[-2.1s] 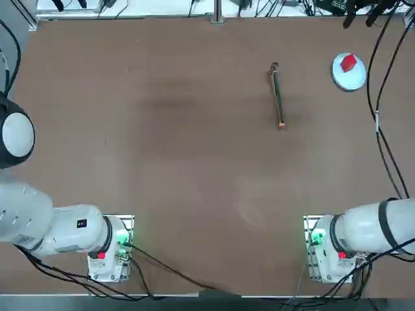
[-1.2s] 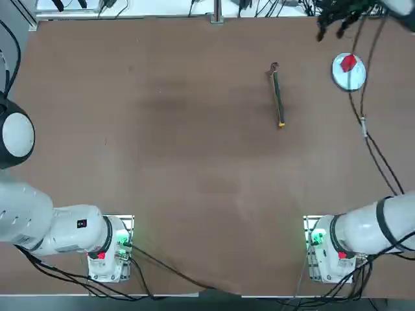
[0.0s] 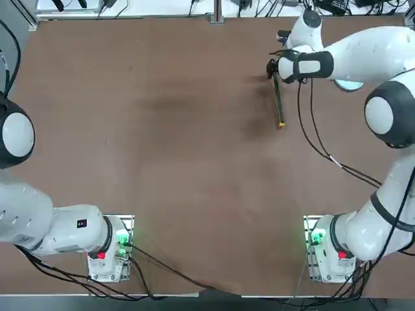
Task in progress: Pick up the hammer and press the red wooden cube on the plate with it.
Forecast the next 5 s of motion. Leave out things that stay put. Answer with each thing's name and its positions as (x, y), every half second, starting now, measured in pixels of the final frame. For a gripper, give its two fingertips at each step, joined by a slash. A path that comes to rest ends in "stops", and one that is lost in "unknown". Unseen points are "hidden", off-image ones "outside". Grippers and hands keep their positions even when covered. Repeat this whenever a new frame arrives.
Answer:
small green-handled hammer: (278, 95) (278, 95) (278, 95) (294, 85) (317, 72) (343, 62) (366, 66) (364, 74) (361, 73) (365, 69) (366, 70)
right gripper: (269, 78)/(284, 78) (269, 81)/(284, 81) (272, 83)/(280, 83) (290, 74)/(295, 74) (312, 60)/(317, 60) (337, 50)/(343, 51) (359, 55)/(365, 55) (357, 64)/(363, 64) (354, 63)/(361, 63) (359, 58)/(365, 58) (359, 59)/(366, 59)

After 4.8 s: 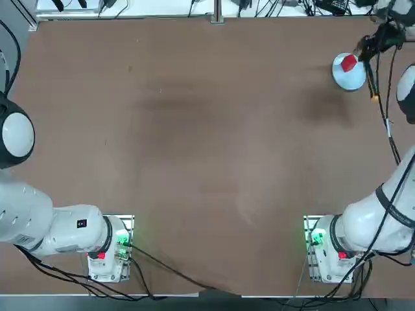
small green-handled hammer: (368, 71) (364, 70) (363, 72) (361, 81) (365, 68) (362, 75) (358, 69) (334, 65) (301, 77) (288, 91) (287, 95)
right gripper: (361, 60)/(368, 60) (358, 59)/(364, 59) (357, 61)/(363, 61) (355, 70)/(362, 70) (359, 56)/(365, 56) (355, 64)/(362, 64) (351, 57)/(357, 57) (327, 55)/(334, 54) (295, 68)/(301, 67) (283, 82)/(290, 81) (281, 85)/(289, 85)

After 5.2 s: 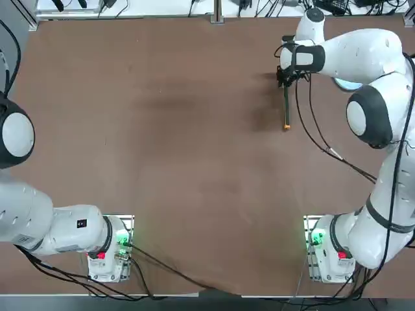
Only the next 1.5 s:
right gripper: (279, 87)/(289, 86) (297, 67)/(309, 65) (314, 47)/(330, 44) (322, 37)/(340, 34)

